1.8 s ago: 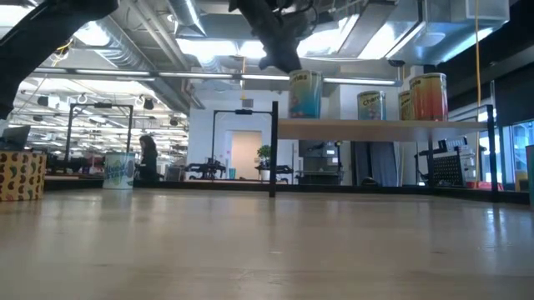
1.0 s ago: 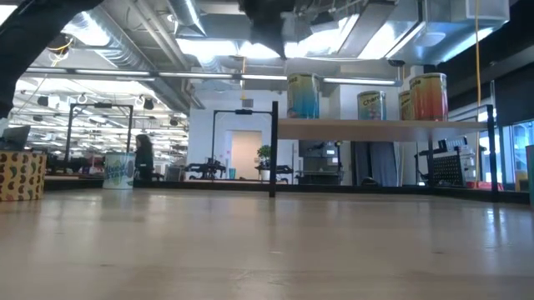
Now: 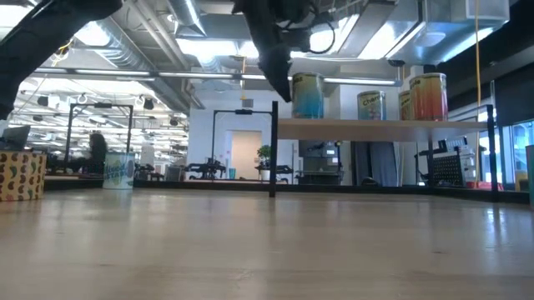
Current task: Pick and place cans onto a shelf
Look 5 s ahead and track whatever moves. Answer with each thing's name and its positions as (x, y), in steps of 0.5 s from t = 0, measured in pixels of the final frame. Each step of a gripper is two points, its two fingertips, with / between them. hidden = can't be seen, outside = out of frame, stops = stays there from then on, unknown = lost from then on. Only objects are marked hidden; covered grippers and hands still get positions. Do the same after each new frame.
blue and yellow cherries can: (308, 96) (317, 96) (326, 96) (335, 97) (340, 97) (361, 98) (371, 99) (372, 99) (384, 98) stops
robot's left gripper: (292, 98)/(292, 98) (317, 86)/(317, 86) (281, 53)/(281, 53) (253, 16)/(253, 16) (249, 19)/(249, 19) (249, 19)/(249, 19) (250, 19)/(250, 19) (250, 19)/(250, 19) (250, 19)/(250, 19) (234, 18)/(234, 18) outside
robot's right gripper: outside outside (352, 16)/(352, 16) (301, 65)/(301, 65) (314, 79)/(314, 79) (337, 87)/(337, 87) (345, 88)/(345, 88) (340, 91)/(340, 91) (354, 92)/(354, 92) (364, 27)/(364, 27) outside

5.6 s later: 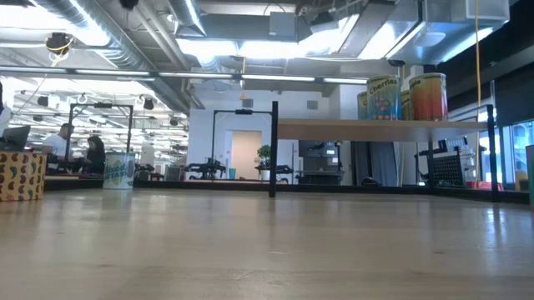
green can: (532, 177) (532, 177) (532, 177) (532, 177) (532, 177) (532, 177) (532, 177) (532, 177) (497, 146) (453, 107) (408, 68)
robot's left gripper: (132, 6)/(135, 3) (127, 25)/(128, 21) (127, 25)/(128, 21) (127, 25)/(128, 21) (127, 25)/(128, 21) (127, 25)/(128, 21) (127, 25)/(128, 21) (127, 25)/(128, 21) (124, 22)/(124, 18) stops
robot's right gripper: outside outside outside outside outside outside outside outside outside outside (439, 32)/(439, 32)

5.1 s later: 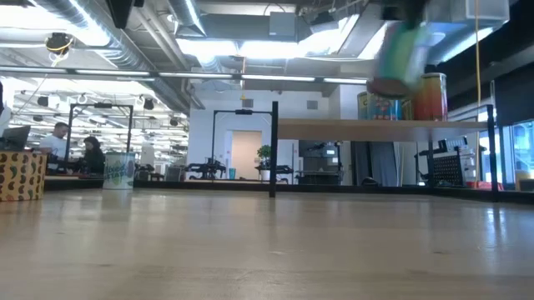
green can: (399, 60) (322, 81) (328, 92) (332, 99) (332, 100) (332, 100) (332, 100) (335, 101) (339, 103) (337, 104) (336, 106)
robot's left gripper: (123, 21)/(124, 17) (112, 12)/(111, 8) (111, 10)/(110, 5) (111, 10)/(110, 5) (149, 31)/(148, 28) (272, 25)/(272, 25) (324, 65)/(324, 65) (328, 83)/(328, 83) (331, 93)/(331, 93) (337, 82)/(337, 82) (339, 88)/(339, 88)
robot's right gripper: (407, 32)/(407, 32) (328, 61)/(328, 61) (329, 79)/(329, 80) (328, 78)/(330, 80) (322, 15)/(322, 17) outside outside stops

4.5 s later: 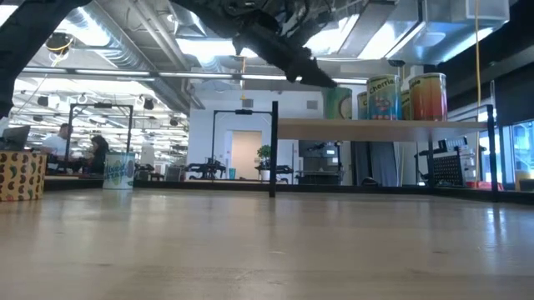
white mixed vegetables can: (118, 171) (118, 171) (118, 171) (118, 171) (118, 171) (118, 171) (118, 171) (118, 171) (118, 171) (118, 171) (128, 163)
robot's left gripper: (337, 82)/(337, 82) (339, 88)/(339, 88) (330, 89)/(330, 89) (295, 43)/(295, 43) (198, 62)/(198, 62) (166, 82)/(169, 83) (150, 119)/(153, 120) (131, 137)/(134, 138) (122, 144)/(125, 146) (129, 148)/(132, 150) (122, 154)/(125, 156)

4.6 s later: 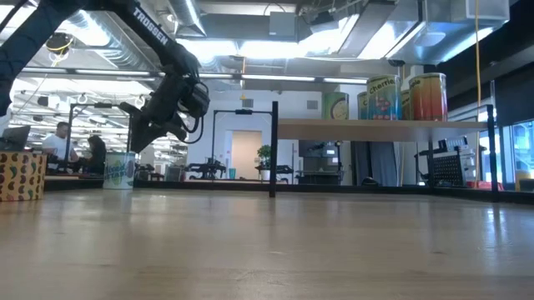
white mixed vegetables can: (118, 171) (130, 162) (141, 152) (163, 137) (217, 112) (229, 125) (213, 153) (211, 167) (215, 169) stops
robot's left gripper: (129, 148)/(132, 150) (120, 156)/(123, 158) (124, 158)/(124, 158) (158, 117)/(158, 117) (204, 83)/(204, 83) (218, 97)/(218, 97) (194, 125)/(194, 125) (209, 130)/(205, 129) (222, 97)/(218, 95) (244, 43)/(243, 42) outside
robot's right gripper: outside outside outside outside outside outside outside outside outside outside (333, 8)/(332, 9)

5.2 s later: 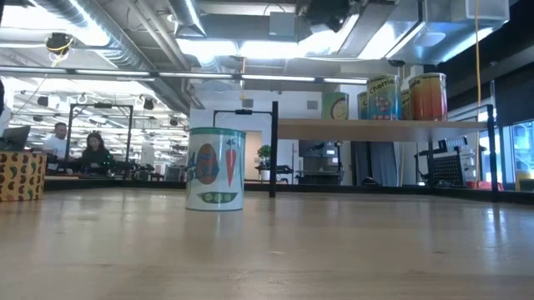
white mixed vegetables can: (215, 169) (215, 169) (215, 169) (215, 169) (215, 169) (215, 169) (217, 169) (240, 148) (268, 122) (291, 104) (313, 86)
robot's right gripper: (309, 13)/(308, 17) (260, 42)/(259, 50) (248, 104)/(248, 109) (231, 114)/(233, 120) (230, 125)/(232, 130) (230, 127)/(232, 132) (226, 146)/(229, 151) (236, 142)/(236, 142) (271, 44)/(271, 44) (305, 48)/(305, 48) (312, 56)/(312, 56)

